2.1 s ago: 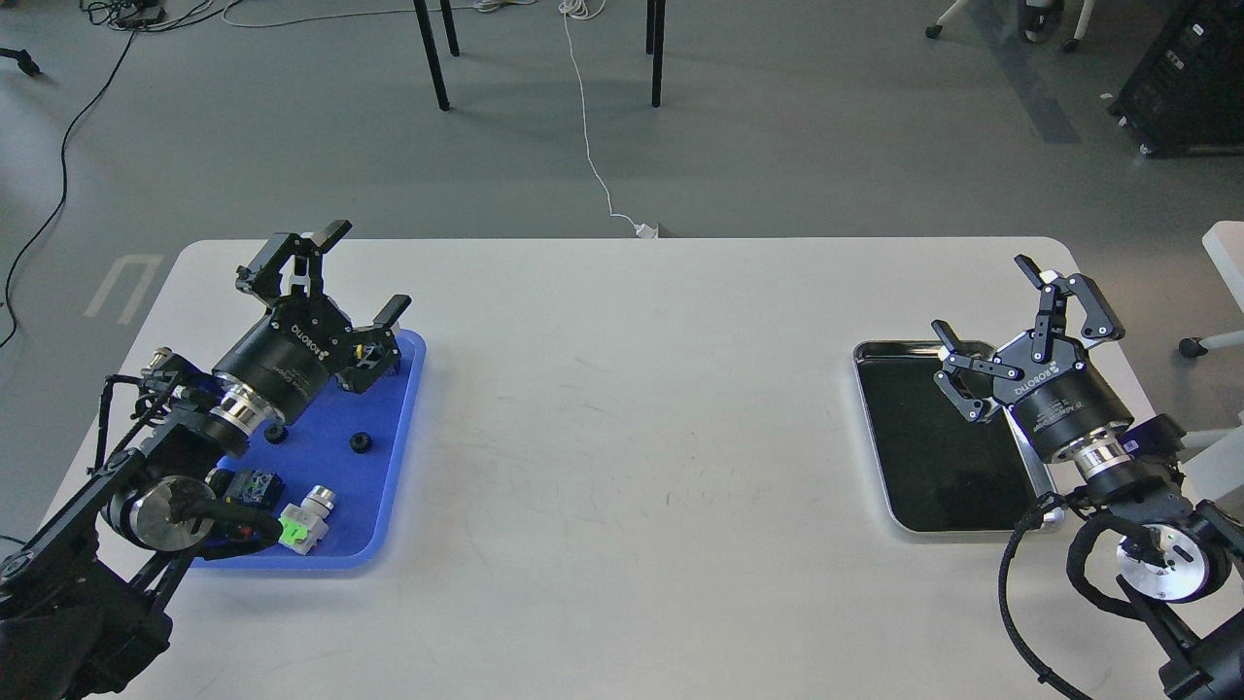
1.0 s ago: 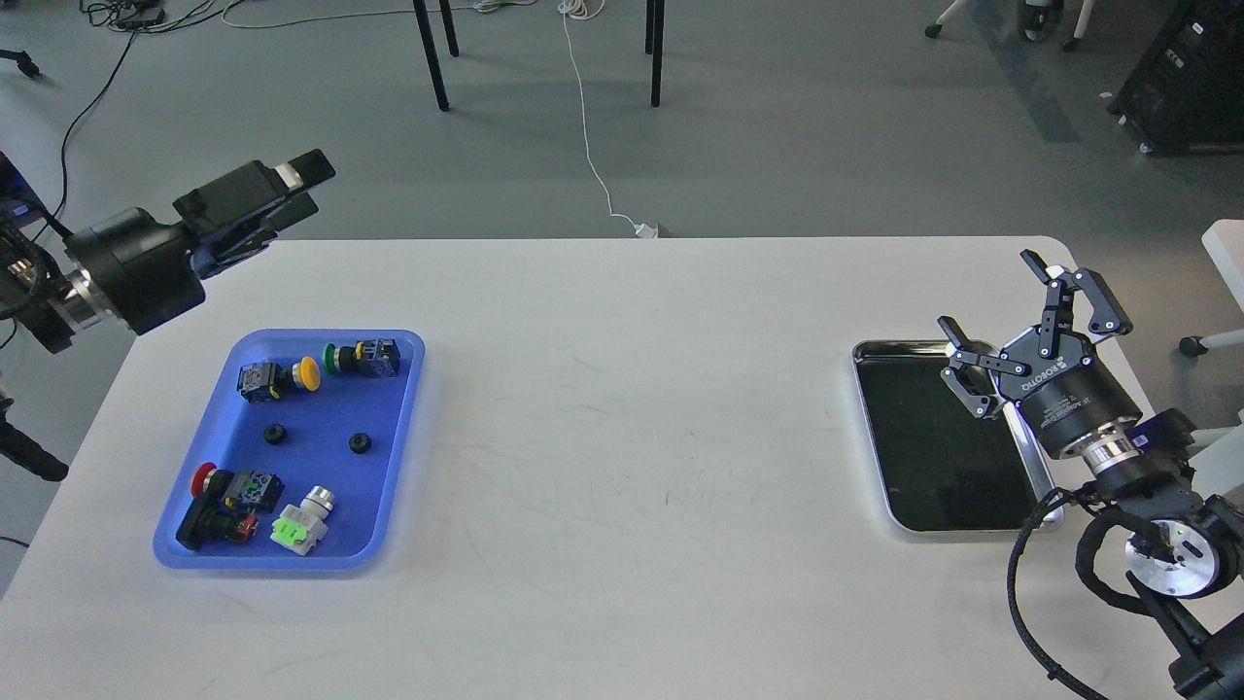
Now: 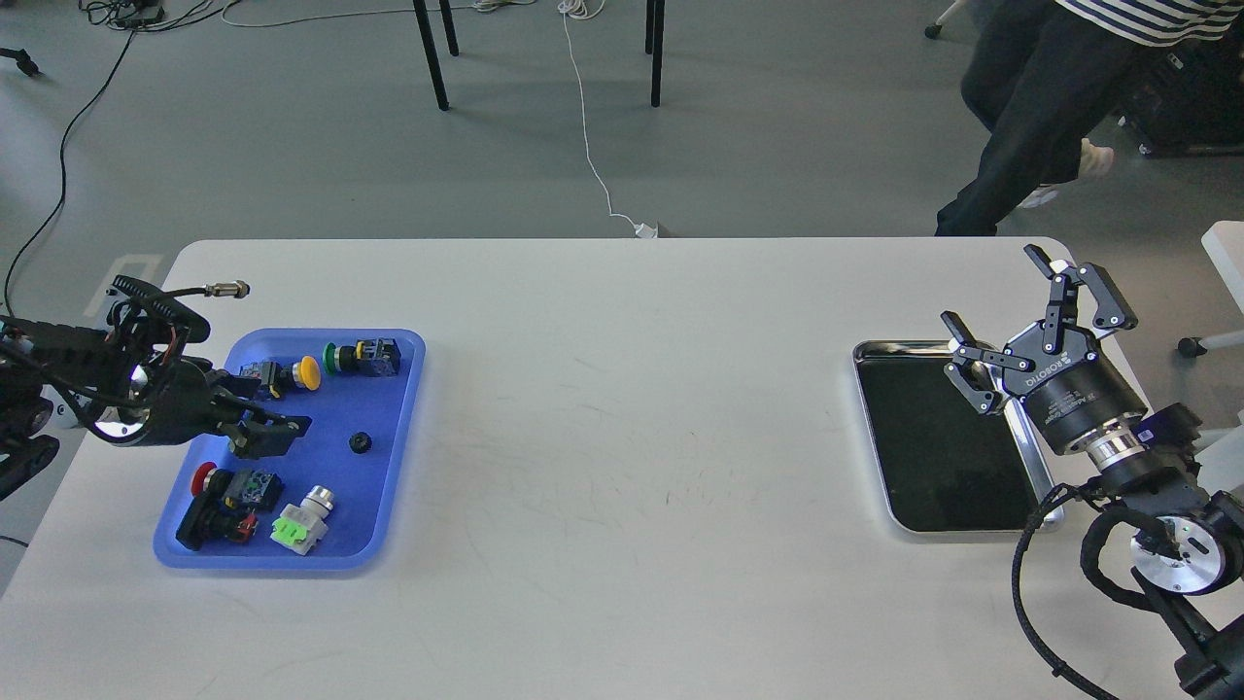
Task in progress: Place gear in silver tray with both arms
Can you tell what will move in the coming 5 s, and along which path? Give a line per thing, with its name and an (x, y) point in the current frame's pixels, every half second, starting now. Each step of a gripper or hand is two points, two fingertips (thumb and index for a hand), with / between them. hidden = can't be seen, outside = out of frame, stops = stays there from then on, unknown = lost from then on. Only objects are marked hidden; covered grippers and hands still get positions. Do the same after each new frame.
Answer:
small black gear: hidden (276, 432) (276, 432) (276, 432) (276, 432) (276, 432) (334, 403) (507, 403) (671, 415) (668, 446) (680, 468)
human hand: outside (896, 66)/(912, 58) (760, 91)/(776, 86) outside outside outside outside outside outside outside outside
robot's left gripper: (305, 423)/(259, 392) (307, 430)/(263, 401) (303, 441)/(260, 417) (299, 442)/(259, 421) (293, 443)/(270, 430) (286, 439)/(277, 434) (333, 387)/(324, 381) (505, 354)/(499, 344) (696, 409)/(691, 396) (678, 440)/(674, 427) (692, 459)/(688, 445)
robot's right gripper: (1029, 248)/(951, 309) (1033, 250)/(955, 311) (1033, 251)/(955, 312) (1033, 251)/(956, 312) (1033, 251)/(956, 312) (1033, 252)/(955, 313) (1034, 248)/(956, 310) (1040, 248)/(962, 309) (1069, 241)/(989, 304) stops

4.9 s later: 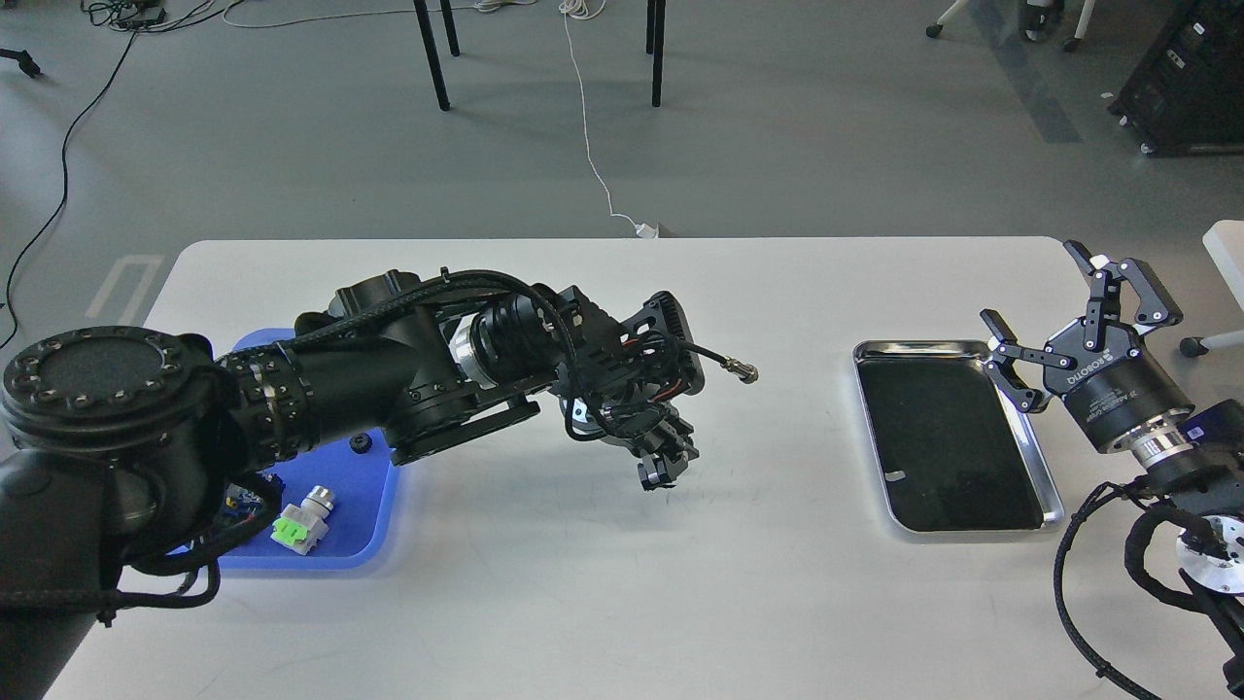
small black gear: (676, 461) (688, 495) (684, 509) stops
robot's left gripper: (688, 452)/(684, 438) (701, 496)/(697, 477) (693, 546)/(681, 487) (788, 520)/(766, 442) (713, 165)/(687, 215) (354, 156)/(401, 225) (318, 160)/(374, 228) (326, 155)/(384, 223) stops
robot's right gripper: (1069, 244)/(991, 307) (1068, 245)/(990, 308) (1070, 244)/(991, 307) (1070, 245)/(991, 308) (1017, 229)/(959, 301) (781, 304)/(815, 302) (696, 491)/(716, 414) (692, 542)/(704, 471) (675, 540)/(688, 478) (676, 543)/(686, 496) (673, 531)/(681, 500)

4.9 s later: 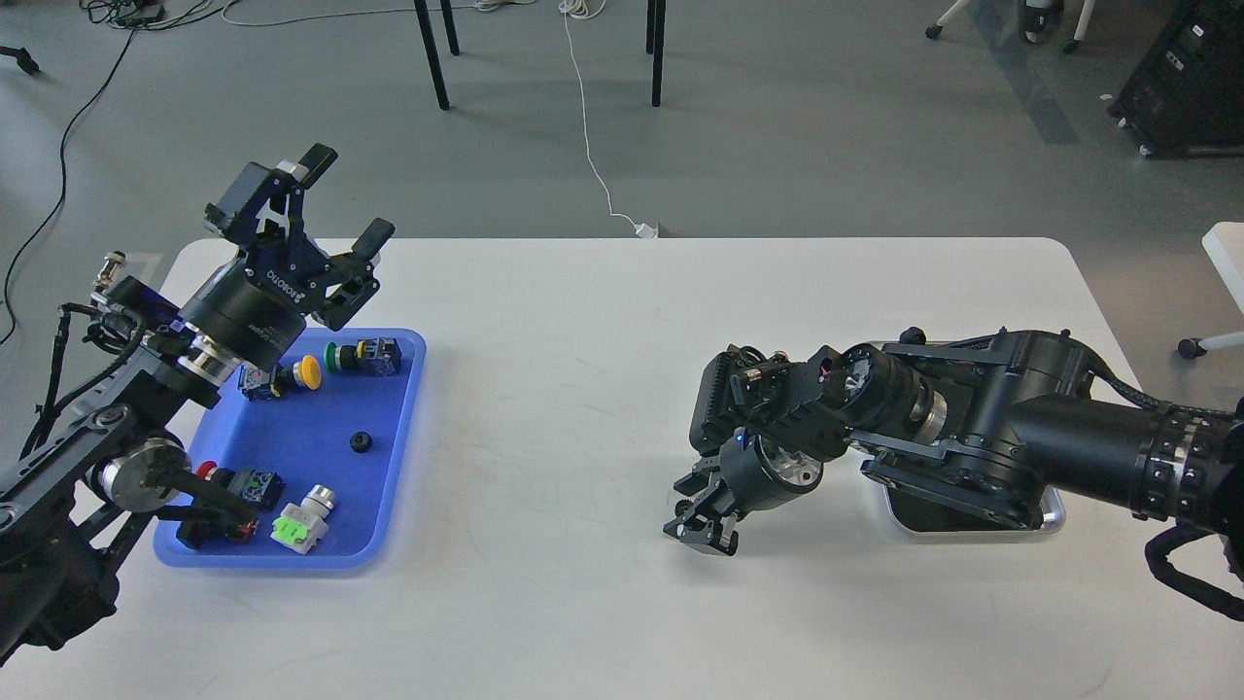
small black gear: (684, 509) (681, 508) (744, 410) (888, 334) (942, 361) (953, 395) (933, 408) stops
robot's left gripper: (325, 154)/(382, 222) (324, 153)/(382, 221) (320, 149)/(378, 218) (337, 145)/(396, 215) (334, 143)/(394, 213) (333, 143)/(393, 213) (332, 143)/(392, 213) (330, 143)/(391, 213) (342, 149)/(399, 218) (492, 332)/(455, 329) (405, 427)/(372, 377)
robot's right gripper: (674, 533)/(682, 498) (669, 521)/(672, 510) (697, 455)/(700, 444) (868, 330)/(875, 321) (935, 372)/(945, 364) (934, 395)/(948, 386) (906, 408)/(958, 372) (777, 219)/(827, 207) (951, 62)/(889, 143) (965, 180)/(890, 244) (965, 179)/(892, 244)

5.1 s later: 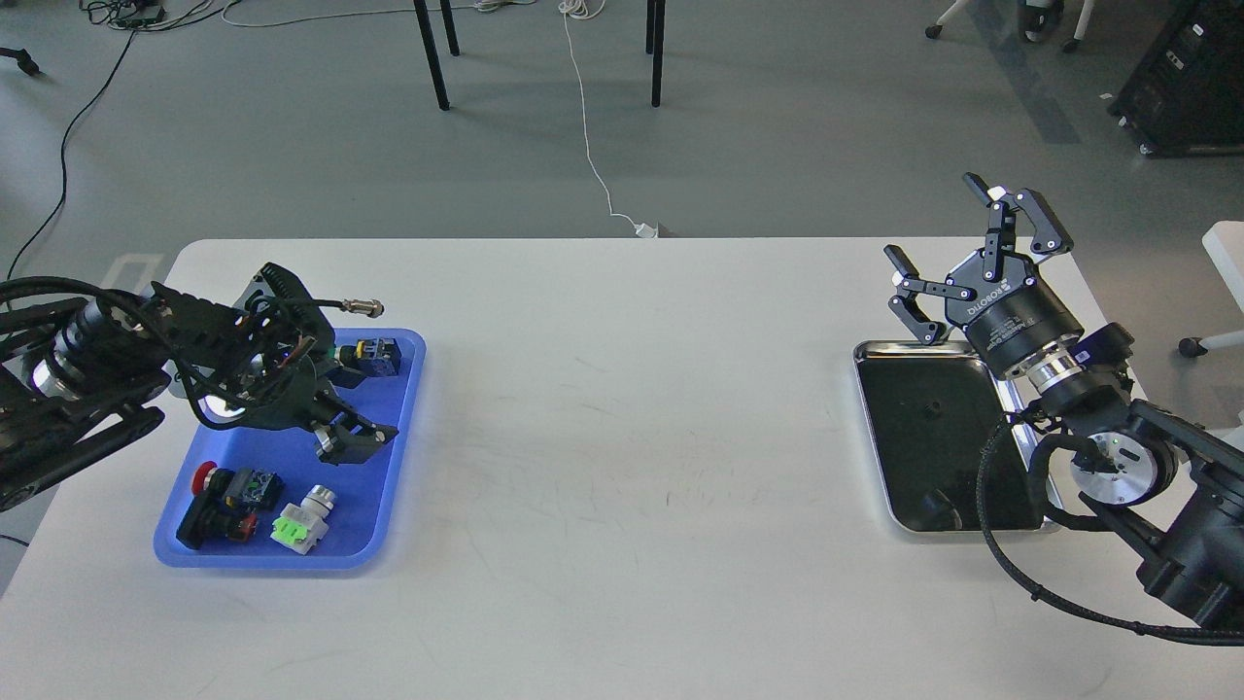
small black gear: hidden (360, 441) (360, 441) (360, 441) (360, 441) (360, 441) (358, 443) (373, 404) (543, 389) (651, 419) (695, 479)
robot's left gripper: (397, 432)/(369, 388) (367, 441)/(343, 408) (370, 446)/(348, 416) (368, 450)/(346, 420) (366, 452)/(345, 424) (371, 448)/(358, 431) (361, 448)/(356, 442) (373, 414)/(368, 406) (511, 378)/(507, 367) (706, 422)/(704, 410) (720, 473)/(719, 460)
robot's right gripper: (966, 179)/(893, 244) (983, 177)/(909, 243) (984, 178)/(911, 244) (983, 179)/(910, 245) (986, 181)/(913, 247) (988, 180)/(915, 246) (988, 180)/(915, 246) (987, 180)/(914, 246) (987, 180)/(914, 246) (1025, 207)/(954, 273) (1029, 215)/(958, 280)

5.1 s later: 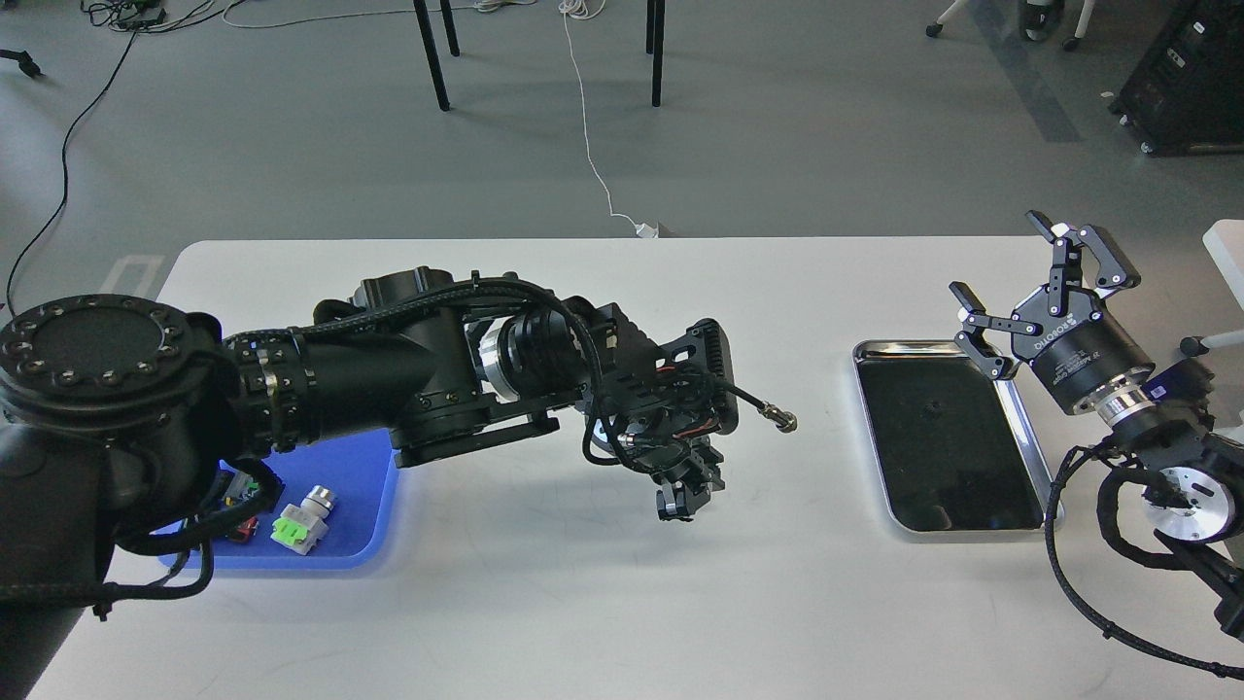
small black gear: (702, 488) (692, 517) (698, 517) (698, 517) (698, 517) (698, 517) hidden (698, 517) hidden (698, 517) (698, 517)
robot's left gripper: (717, 479)/(716, 466) (704, 511)/(703, 496) (700, 541)/(696, 486) (816, 470)/(794, 392) (640, 214)/(631, 268) (382, 220)/(421, 280) (342, 226)/(390, 287) (347, 223)/(396, 284) stops
robot's right gripper: (1030, 216)/(959, 280) (1031, 215)/(960, 280) (1030, 215)/(959, 280) (1030, 213)/(959, 279) (975, 208)/(912, 278) (724, 282)/(748, 327) (686, 525)/(723, 471) (652, 532)/(677, 465) (674, 546)/(686, 490) (689, 547)/(697, 497) (698, 536)/(703, 503)

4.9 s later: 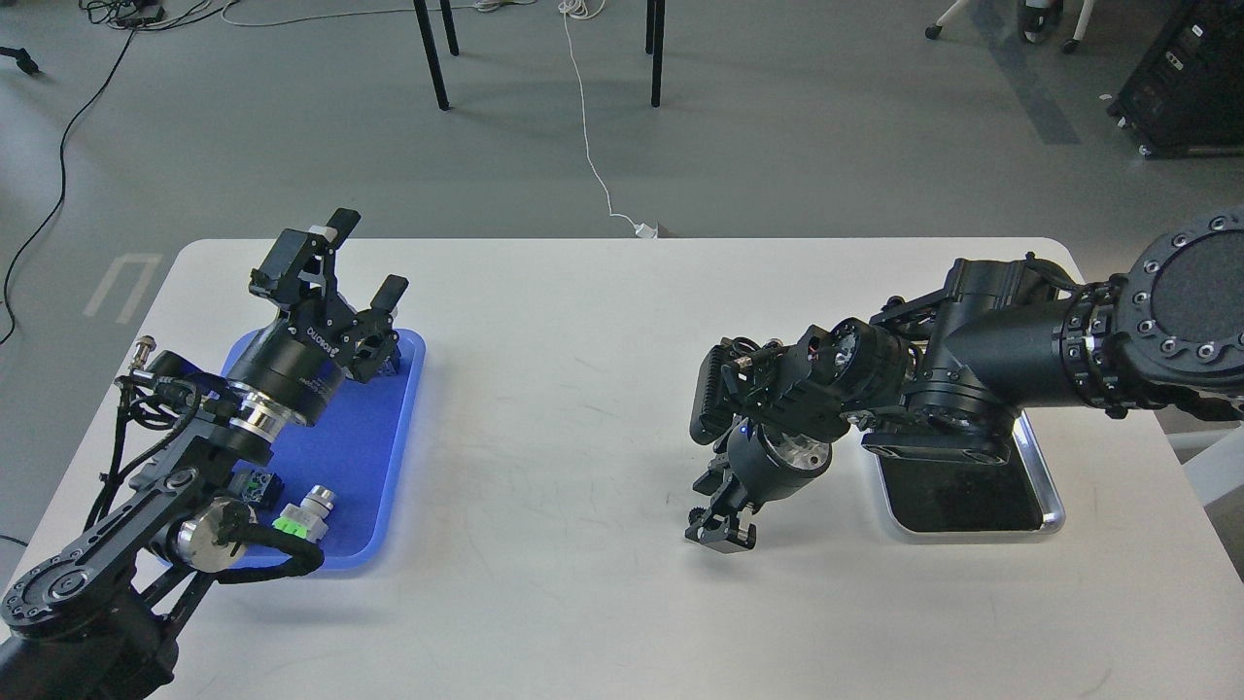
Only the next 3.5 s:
small black gear: (698, 517) (719, 490) (773, 420) (973, 441) (962, 458) (956, 474) stops
robot's left gripper: (347, 216)/(397, 277) (344, 214)/(394, 275) (346, 214)/(396, 275) (357, 215)/(406, 277) (356, 213)/(407, 274) (357, 213)/(407, 274) (357, 213)/(408, 275) (371, 221)/(423, 281)
robot's right gripper: (699, 537)/(704, 500) (700, 531)/(702, 518) (748, 441)/(751, 429) (973, 447)/(980, 435) (959, 461)/(967, 447) (945, 490)/(968, 449) (863, 386)/(911, 348) (863, 137)/(842, 211)

